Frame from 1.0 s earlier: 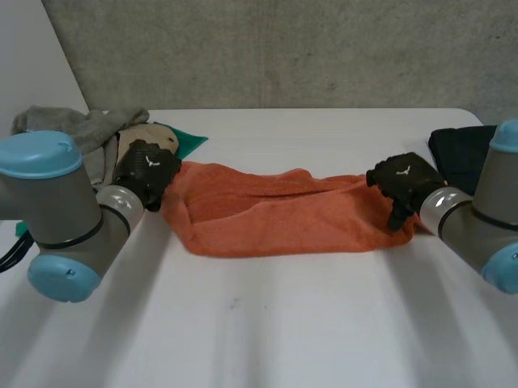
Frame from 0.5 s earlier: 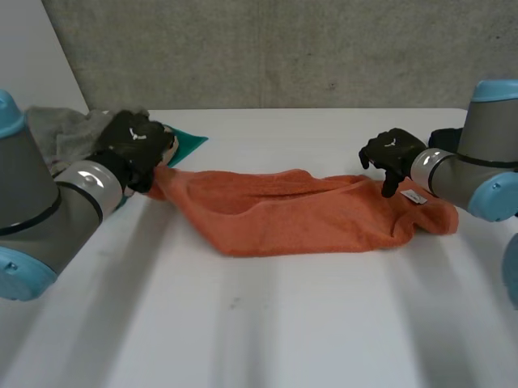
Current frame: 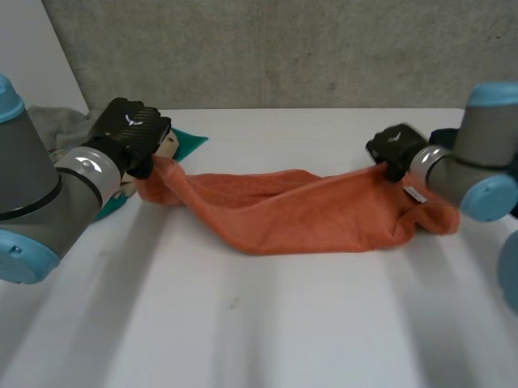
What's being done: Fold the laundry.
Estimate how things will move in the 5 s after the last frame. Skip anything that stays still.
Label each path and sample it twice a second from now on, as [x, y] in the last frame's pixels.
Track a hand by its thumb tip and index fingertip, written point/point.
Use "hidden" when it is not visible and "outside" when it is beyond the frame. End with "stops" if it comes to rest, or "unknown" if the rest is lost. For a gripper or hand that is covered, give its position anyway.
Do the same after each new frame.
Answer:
orange towel: [304, 210] [308, 230] [280, 32] [277, 175] [266, 184] [266, 184] [266, 184] [271, 184] [277, 178] [304, 95] [300, 108]
left robot hand: [146, 172]/[162, 148] [136, 240]/[154, 223] outside [128, 200]/[141, 181] [144, 213]/[164, 172] [157, 243]/[174, 204] [142, 249]/[157, 218] [134, 232]/[147, 208] [110, 156]/[116, 138] outside [131, 154]/[134, 141]
right robot hand: [392, 178]/[378, 162] [458, 242]/[429, 230] outside [393, 228]/[378, 205] [399, 241]/[382, 217] [402, 237]/[387, 213] [401, 239]/[385, 216] [404, 238]/[388, 215] [458, 166]/[447, 145] outside [416, 187]/[410, 171]

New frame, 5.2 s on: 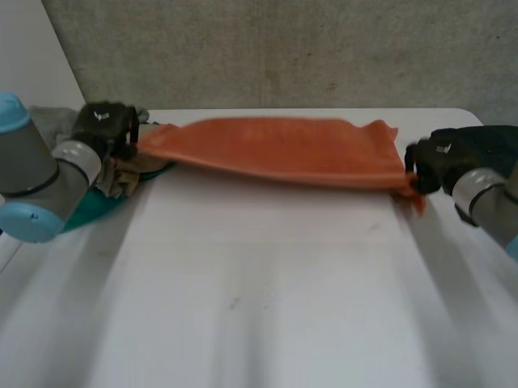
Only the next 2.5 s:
orange towel: [287, 153] [286, 171] [282, 176] [282, 178] [283, 199] [287, 242]
left robot hand: [131, 154]/[134, 141] [125, 170]/[129, 156] [116, 175]/[120, 162] [116, 182]/[120, 169] [104, 218]/[112, 204] [100, 226]/[111, 212]
right robot hand: [416, 187]/[410, 171] [428, 211]/[426, 198] [432, 219]/[427, 207] [430, 228]/[419, 208] [472, 241]/[460, 230] [490, 236]/[475, 228]

